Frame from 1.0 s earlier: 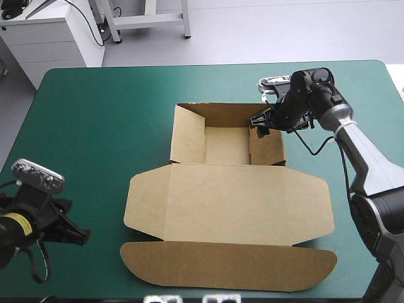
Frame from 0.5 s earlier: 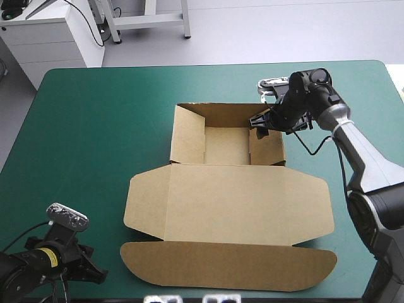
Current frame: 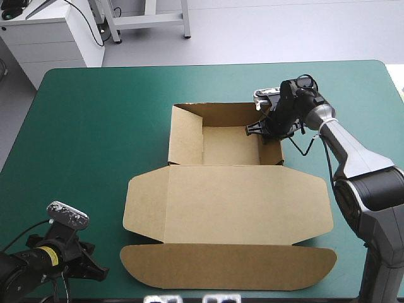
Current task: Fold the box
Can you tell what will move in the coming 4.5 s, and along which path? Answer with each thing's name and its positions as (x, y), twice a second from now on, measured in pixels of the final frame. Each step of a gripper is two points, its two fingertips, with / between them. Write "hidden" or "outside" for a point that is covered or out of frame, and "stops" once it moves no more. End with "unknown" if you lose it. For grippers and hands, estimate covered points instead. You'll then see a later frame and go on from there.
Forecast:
brown cardboard box: (227, 205) (268, 189) (311, 175) (347, 173) (350, 172) stops
left gripper: (90, 245)/(93, 247) (92, 239)/(96, 241) (92, 239)/(96, 240) (92, 239)/(96, 240) (92, 239)/(96, 240) (92, 238)/(96, 240) (93, 238)/(97, 240) (94, 233)/(98, 235) (98, 231)/(101, 233) (104, 230)/(107, 232)
right gripper: (264, 143)/(271, 141) (298, 126)/(304, 125) (357, 120)/(360, 121) (402, 124)/(403, 126) (397, 108)/(403, 114) (387, 89)/(403, 95) (366, 79)/(399, 84) (350, 110)/(361, 109) (337, 189)/(342, 187) (338, 224)/(343, 222)

